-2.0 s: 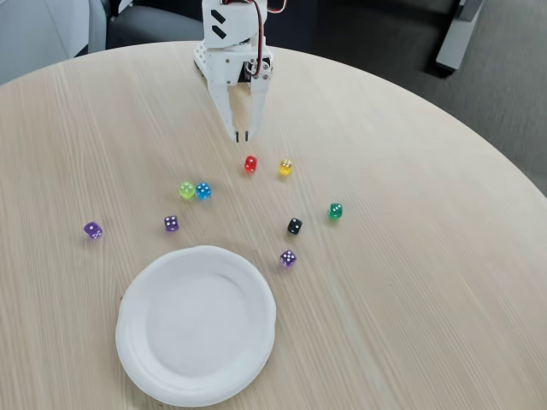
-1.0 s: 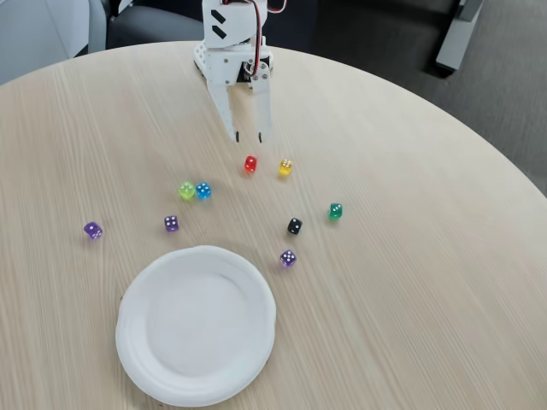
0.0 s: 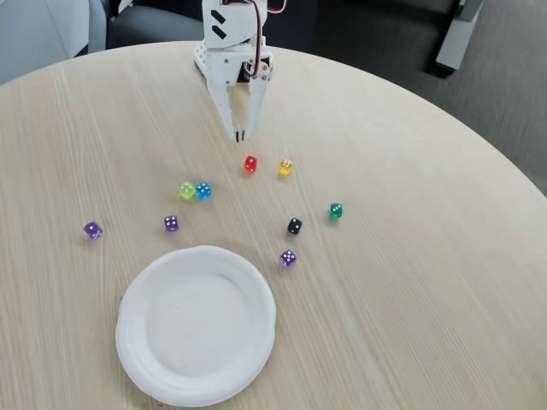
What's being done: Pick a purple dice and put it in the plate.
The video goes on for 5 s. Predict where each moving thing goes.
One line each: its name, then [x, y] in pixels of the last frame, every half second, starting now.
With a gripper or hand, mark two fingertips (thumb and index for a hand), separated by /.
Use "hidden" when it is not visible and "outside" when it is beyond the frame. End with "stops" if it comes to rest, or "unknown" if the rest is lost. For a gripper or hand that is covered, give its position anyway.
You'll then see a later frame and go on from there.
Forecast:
human hand: outside outside outside [491, 407]/[456, 407] [486, 399]/[452, 402] [473, 394]/[438, 400] [468, 395]/[434, 401] [482, 394]/[447, 403] [506, 402]/[461, 381] [515, 405]/[467, 374] [498, 400]/[456, 394]
gripper: [243, 137]/[242, 137] [243, 137]/[242, 139] [252, 163]/[244, 168] [255, 206]/[243, 214] [212, 215]/[196, 222] [207, 221]/[191, 228] [211, 224]/[194, 231] [209, 224]/[191, 230] [191, 222]/[171, 226] [166, 217]/[145, 220] [165, 217]/[143, 219]

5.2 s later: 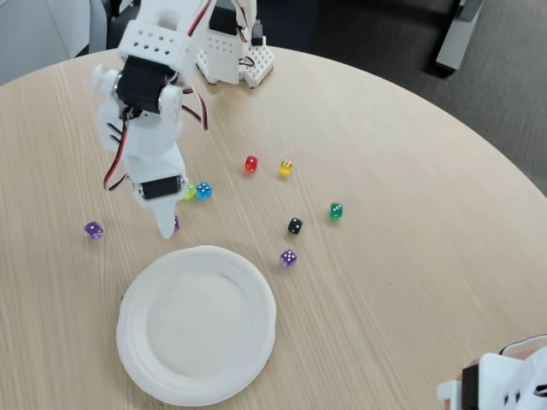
purple die: [172, 223] hidden hidden hidden hidden [164, 188] [245, 187] [282, 193] [279, 216] [234, 234] [229, 254]
human hand: [489, 397]/[450, 405] [487, 401]/[448, 404] outside outside [504, 380]/[473, 378] [537, 395]/[511, 396] outside outside outside [474, 400]/[444, 408] [453, 395]/[421, 407]
gripper: [165, 217]/[143, 219] [172, 218]/[151, 221] [173, 218]/[161, 219] [173, 218]/[168, 218] [173, 217]/[168, 218] [170, 189]/[165, 190] [251, 186]/[247, 188] [284, 191]/[281, 193] [283, 213]/[280, 215] [237, 229]/[234, 231] [231, 249]/[229, 250]

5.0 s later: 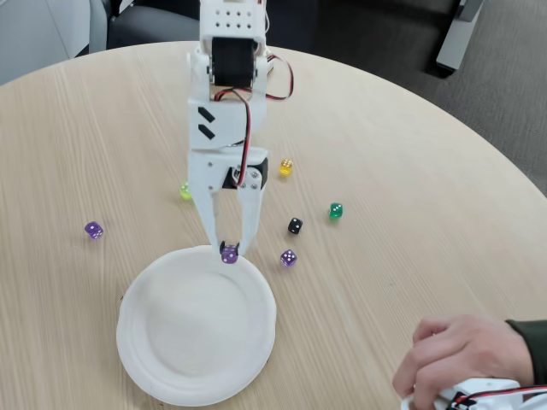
purple die: [229, 254] [229, 272] [229, 289] [230, 291] [232, 297] [234, 307] stops
human hand: [453, 395]/[421, 407] [435, 387]/[403, 404] [418, 372]/[388, 392] [416, 376]/[385, 400] outside outside outside outside outside outside outside
gripper: [231, 249]/[229, 250] [230, 266]/[228, 268] [227, 283]/[227, 284] [226, 283]/[227, 285] [227, 282]/[227, 283] [237, 244]/[237, 244] [279, 178]/[279, 178] [266, 128]/[266, 128] [258, 140]/[258, 140] [252, 132]/[252, 132] [252, 132]/[252, 132]

